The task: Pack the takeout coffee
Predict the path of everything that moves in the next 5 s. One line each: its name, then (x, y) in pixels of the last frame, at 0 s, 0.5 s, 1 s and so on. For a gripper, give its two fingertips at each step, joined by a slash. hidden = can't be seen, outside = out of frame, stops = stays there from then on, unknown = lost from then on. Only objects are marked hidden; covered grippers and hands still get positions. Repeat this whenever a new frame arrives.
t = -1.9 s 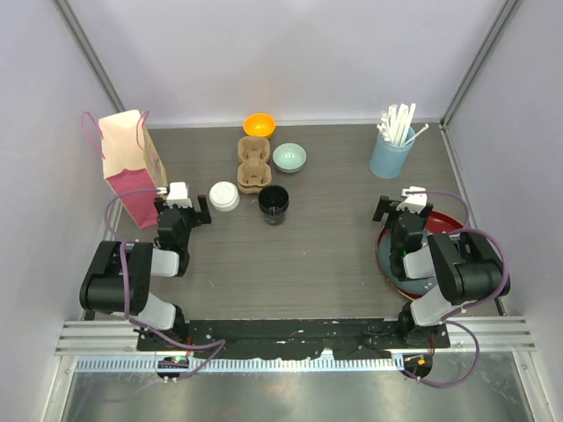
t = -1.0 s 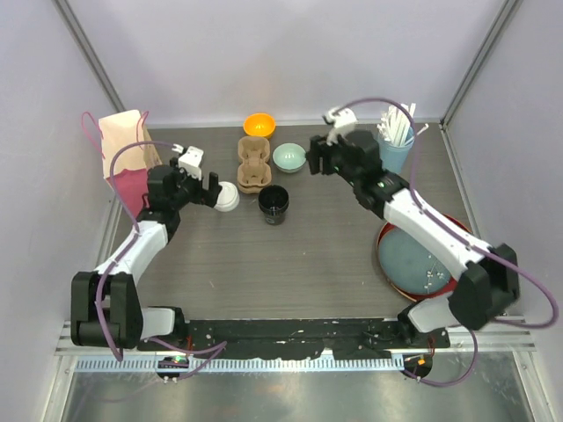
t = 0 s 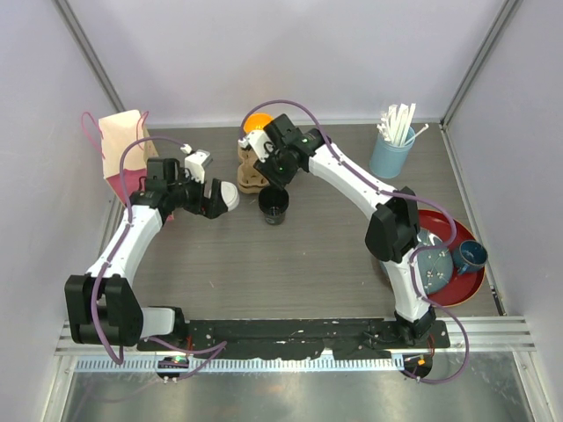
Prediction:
black coffee cup: (274, 204) (274, 204) (271, 204) (269, 204) (266, 202) (265, 199) (267, 189) (267, 174) (280, 192) (288, 238) (285, 246)
robot's left gripper: (206, 199)/(227, 208) (208, 200)/(228, 208) (208, 200)/(228, 208) (210, 201)/(229, 208) (218, 202)/(230, 206) (231, 203)/(239, 204) (230, 198)/(240, 198) (226, 196)/(237, 197) (216, 192)/(229, 193) (208, 191)/(222, 193) (204, 186)/(216, 189)
robot's right gripper: (273, 187)/(278, 180) (273, 190)/(277, 183) (274, 188)/(275, 186) (274, 188)/(274, 188) (271, 187)/(271, 187) (273, 182)/(273, 182) (275, 174)/(275, 173) (278, 160)/(278, 160) (298, 185)/(298, 184) (304, 235)/(305, 235) (296, 234)/(298, 233)

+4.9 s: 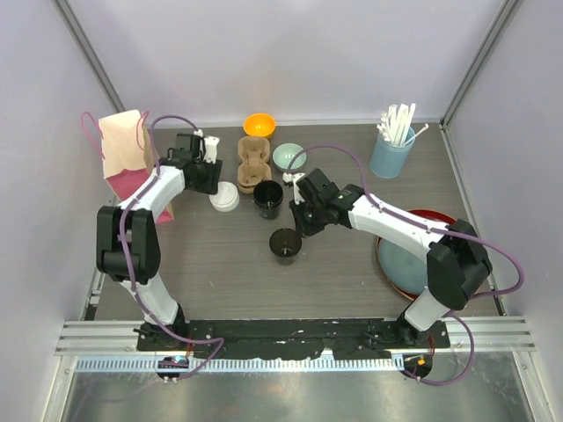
white cup lid: (223, 194) (223, 194) (223, 194) (223, 194) (223, 192) (223, 187) (222, 182) (242, 205) (266, 230) (284, 242) (288, 240)
robot's left gripper: (204, 188)/(217, 191) (208, 181)/(219, 184) (209, 184)/(219, 187) (211, 188)/(218, 191) (215, 188)/(215, 188) (214, 183)/(214, 183) (212, 177)/(212, 177) (217, 185)/(217, 185) (259, 221)/(259, 221) (277, 232)/(277, 232) (280, 230)/(281, 230)
robot's right gripper: (298, 235)/(299, 234) (287, 231)/(298, 225) (291, 228)/(303, 221) (292, 228)/(303, 221) (292, 228)/(303, 220) (293, 228)/(304, 221) (294, 227)/(305, 220) (296, 221)/(310, 213) (306, 215)/(323, 207) (303, 220)/(319, 212) (296, 229)/(308, 223)

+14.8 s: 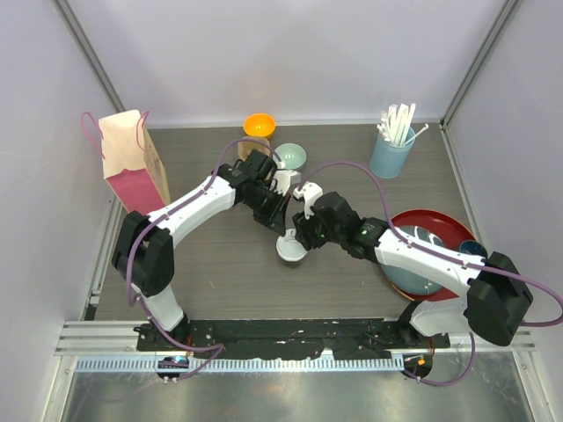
robot's right gripper: (297, 237)/(307, 230) (296, 238)/(306, 230) (294, 238)/(305, 230) (293, 239)/(304, 230) (291, 240)/(302, 231) (294, 237)/(304, 229) (291, 229)/(303, 217) (290, 235)/(301, 224) (291, 237)/(301, 227) stops

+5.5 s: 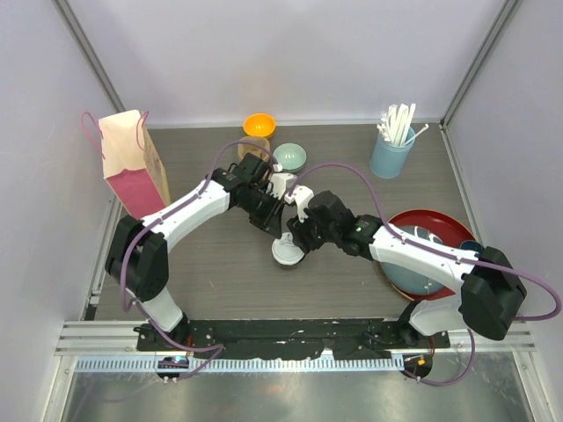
robot's left gripper: (281, 236)/(281, 236) (281, 236)/(283, 237) (281, 232)/(285, 235) (279, 230)/(284, 234) (278, 231)/(284, 235) (279, 232)/(284, 236) (281, 230)/(281, 230) (282, 241)/(282, 241) (281, 248)/(281, 248) (277, 238)/(277, 238) (276, 247)/(276, 247)
robot's right gripper: (294, 242)/(305, 231) (294, 241)/(305, 231) (295, 241)/(306, 229) (296, 225)/(296, 225) (295, 248)/(295, 248) (296, 249)/(296, 249) (288, 236)/(288, 236) (287, 237)/(287, 237) (291, 249)/(291, 249) (283, 237)/(283, 237) (283, 250)/(283, 250)

